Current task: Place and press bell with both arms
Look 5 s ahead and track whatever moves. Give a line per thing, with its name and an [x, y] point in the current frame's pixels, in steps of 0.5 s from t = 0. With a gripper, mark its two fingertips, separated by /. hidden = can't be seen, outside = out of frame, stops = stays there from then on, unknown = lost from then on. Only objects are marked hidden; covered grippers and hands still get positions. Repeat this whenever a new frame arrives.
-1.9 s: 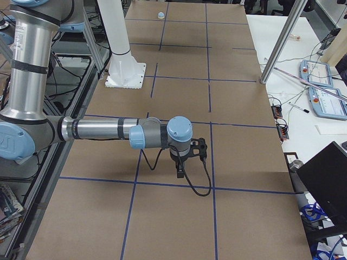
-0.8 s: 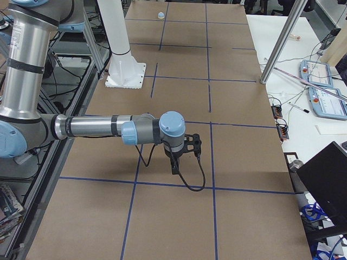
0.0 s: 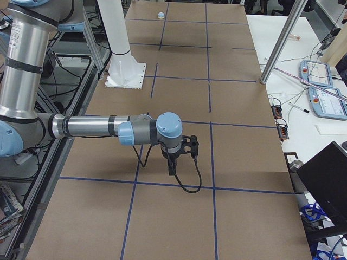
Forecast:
small blue and white bell: [161, 16] [161, 16] [161, 16] [161, 16] [161, 16] [161, 16] [161, 16] [161, 16] [164, 16] [169, 17] [183, 27]
robot's left gripper: outside/[180, 0] [178, 5]/[176, 9] [171, 8]/[169, 13] [166, 12]/[163, 16] [163, 14]/[160, 18] [161, 15]/[158, 19] [161, 16]/[158, 20] [162, 16]/[159, 20] [162, 18]/[160, 21] [169, 19]/[166, 21] [185, 27]/[184, 28]

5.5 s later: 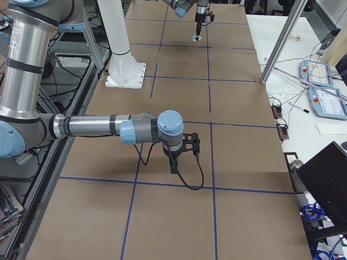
small blue and white bell: [197, 37] [198, 63] [196, 72] [196, 76] [195, 78] [195, 79] hidden hidden hidden [195, 79] [195, 79]
robot's left gripper: [197, 39]/[197, 41] [199, 62]/[200, 67] [197, 72]/[197, 78] [197, 74]/[197, 80] [197, 74]/[197, 81] [205, 67]/[205, 75] [209, 47]/[209, 53] [205, 24]/[205, 28] [201, 13]/[200, 18] [199, 10]/[198, 15] [198, 10]/[197, 15]
robot's right gripper: [173, 152]/[175, 170] [174, 152]/[175, 170] [174, 152]/[175, 170] [174, 152]/[175, 171] [173, 152]/[174, 171] [174, 151]/[175, 170] [186, 134]/[187, 151] [199, 96]/[199, 110] [197, 71]/[194, 81] [198, 72]/[198, 73] [196, 75]/[196, 75]

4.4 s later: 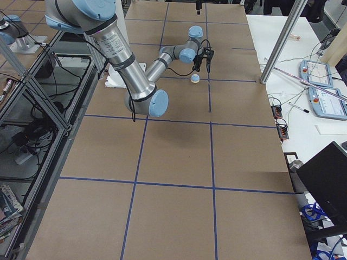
robot's left gripper: [200, 10]/[198, 15] [198, 10]/[197, 15] [198, 10]/[197, 15] [198, 10]/[197, 15] [198, 10]/[196, 15] [199, 5]/[196, 10] outside/[194, 1] outside outside/[184, 1] stops
robot's right gripper: [198, 71]/[197, 73] [196, 74]/[196, 74] [195, 77]/[195, 77] [199, 71]/[199, 71] [202, 76]/[202, 76] [205, 92]/[202, 101] [198, 122]/[197, 139] [180, 147]/[182, 165] [173, 152]/[177, 169] stops

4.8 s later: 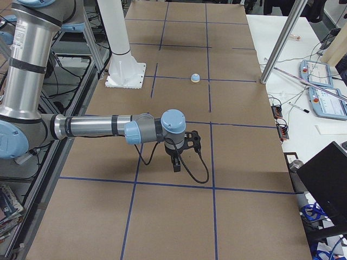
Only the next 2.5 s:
robot's right gripper: [173, 152]/[176, 169] [172, 154]/[175, 172] [170, 157]/[173, 175] [169, 158]/[171, 177] stops

